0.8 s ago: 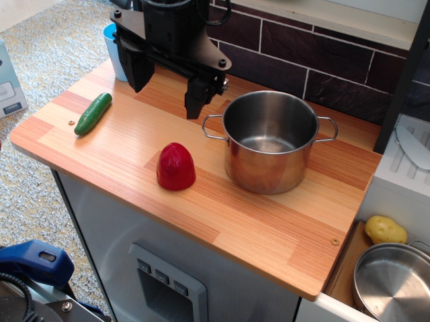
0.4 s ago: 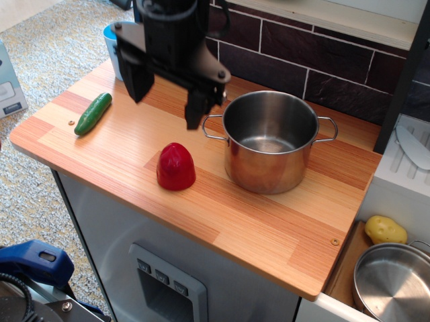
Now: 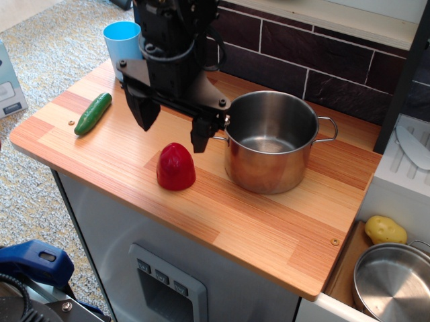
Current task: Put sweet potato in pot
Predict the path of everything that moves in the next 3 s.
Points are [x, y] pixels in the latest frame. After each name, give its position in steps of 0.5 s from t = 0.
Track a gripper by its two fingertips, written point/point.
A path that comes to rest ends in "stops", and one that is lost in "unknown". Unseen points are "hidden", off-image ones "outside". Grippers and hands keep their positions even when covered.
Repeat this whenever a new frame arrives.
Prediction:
red toy sweet potato: [176, 167] [176, 167] [176, 167] [176, 168] [172, 163] [195, 118] [238, 82]
black robot gripper: [146, 130]/[199, 152] [151, 152]/[201, 171] [146, 168]/[195, 184] [149, 176]/[192, 190] [146, 175]/[188, 188] [166, 127]/[213, 146] [207, 90]/[255, 112]

